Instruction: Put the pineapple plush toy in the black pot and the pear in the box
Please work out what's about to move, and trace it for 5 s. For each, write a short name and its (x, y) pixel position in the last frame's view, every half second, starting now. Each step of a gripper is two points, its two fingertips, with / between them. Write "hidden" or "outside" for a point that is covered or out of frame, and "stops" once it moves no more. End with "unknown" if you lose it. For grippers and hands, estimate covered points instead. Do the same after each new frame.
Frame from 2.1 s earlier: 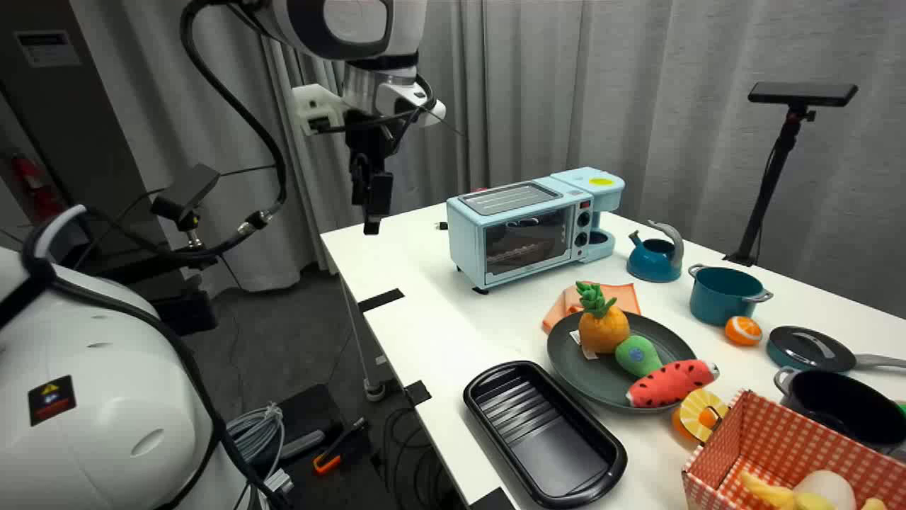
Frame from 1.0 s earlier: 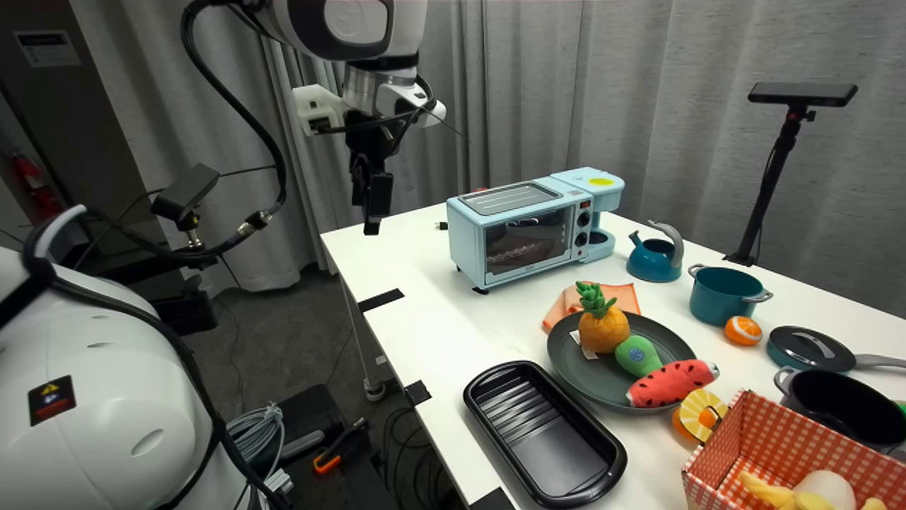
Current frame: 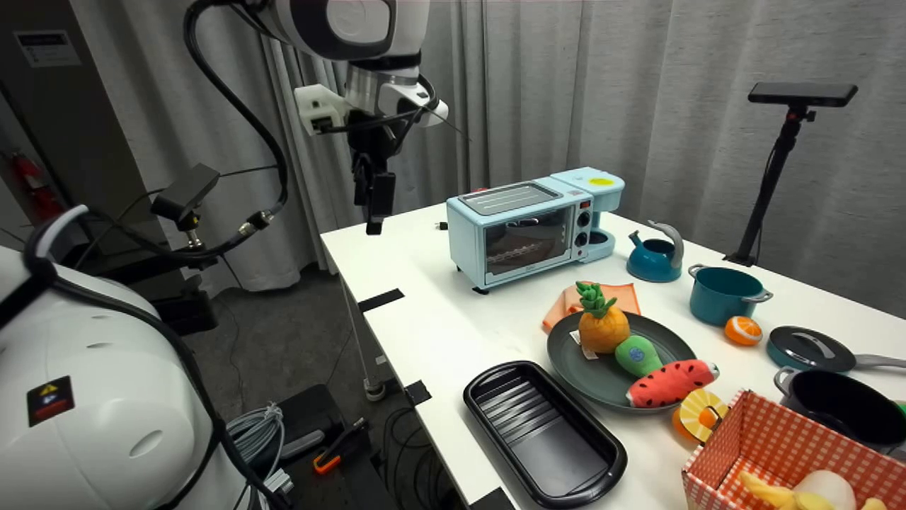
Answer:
pineapple plush toy: (602, 322) (602, 322) (602, 322) (602, 322) (602, 322) (602, 322) (602, 322) (602, 320) (603, 317) (624, 281) (646, 245)
gripper: (372, 231)/(361, 204) (423, 210)/(408, 185) (501, 206)/(478, 183) (562, 229)/(534, 207) (605, 261)/(572, 240) (628, 293)/(594, 273) (623, 316)/(590, 296) (612, 322)/(592, 310) (602, 306)/(600, 305) (596, 259)/(594, 258) (604, 204)/(602, 203)

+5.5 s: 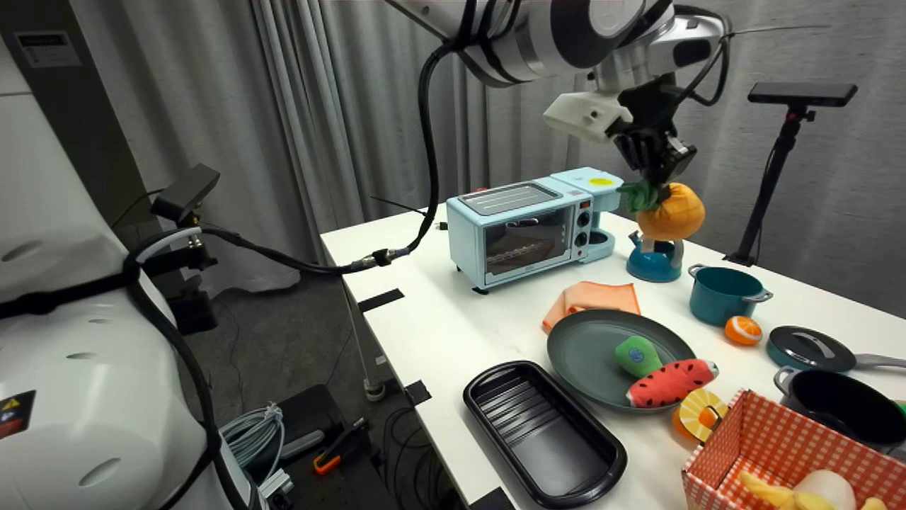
pineapple plush toy: (665, 211) (780, 224) (811, 249) (837, 275) (862, 324) (861, 381) (850, 401) (839, 403) stops
gripper: (661, 197)/(658, 196) (773, 209)/(769, 206) (863, 211)/(859, 208) (843, 251)/(840, 247) (864, 308)/(861, 304) (887, 349)/(883, 343) (888, 358)/(863, 324) (869, 307)/(833, 265) (830, 246)/(793, 210) (779, 247)/(743, 213) (768, 252)/(733, 217)

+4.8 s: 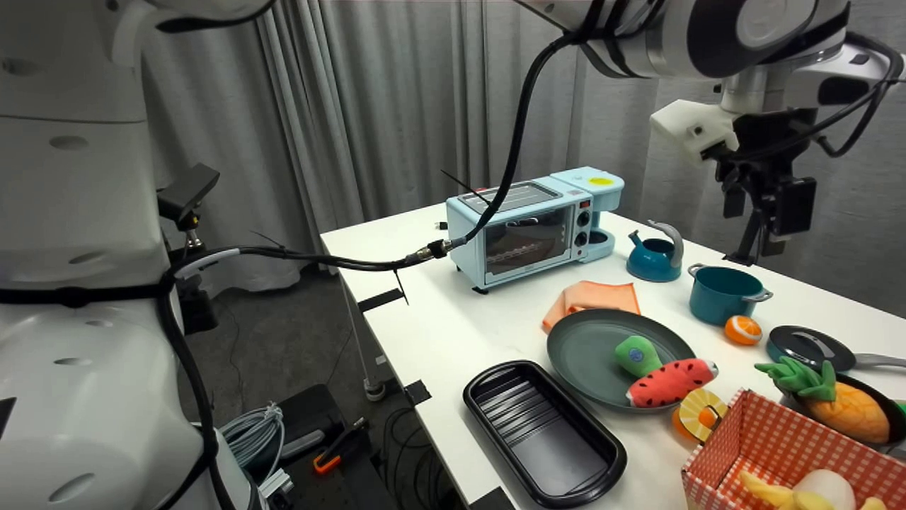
green plush pear: (638, 357) (638, 357) (638, 357) (638, 357) (638, 357) (639, 357) (640, 357) (650, 351) (670, 319) (720, 301) (789, 343)
watermelon slice plush toy: (671, 382) (671, 382) (671, 382) (671, 382) (671, 382) (664, 385) (655, 389) stops
gripper: (768, 253)/(733, 217) (764, 256)/(727, 223) (736, 284)/(701, 255) (718, 320)/(685, 292) (697, 356)/(665, 328) (668, 363)/(637, 337) (652, 374)/(624, 352) (649, 366)/(638, 357) (666, 327)/(658, 322) (719, 309)/(709, 303) (790, 351)/(777, 342)

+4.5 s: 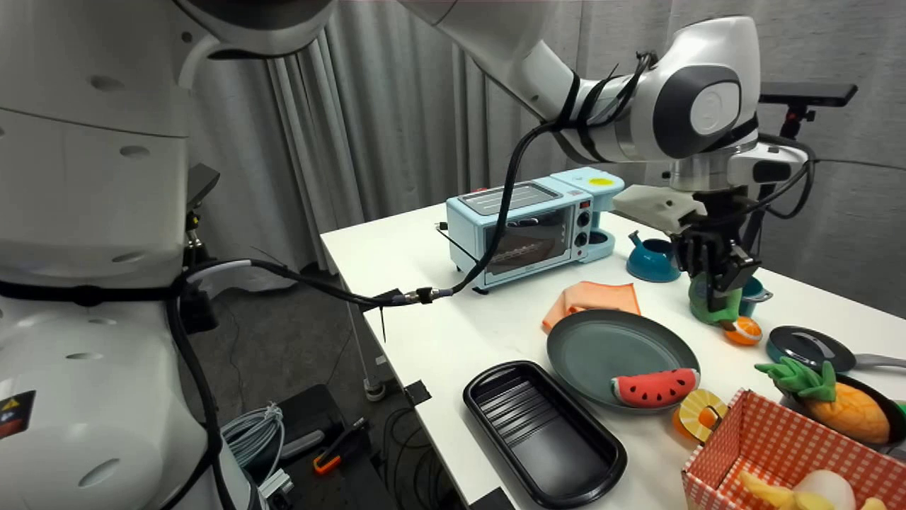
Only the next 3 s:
green plush pear: (715, 299) (787, 338) (822, 409) (800, 434) (767, 460) stops
gripper: (715, 308)/(704, 302) (785, 347)/(773, 338) (820, 420)/(806, 408) (828, 450)/(795, 417) (849, 443)/(793, 387) (875, 412)/(814, 356) (876, 396)/(815, 337)

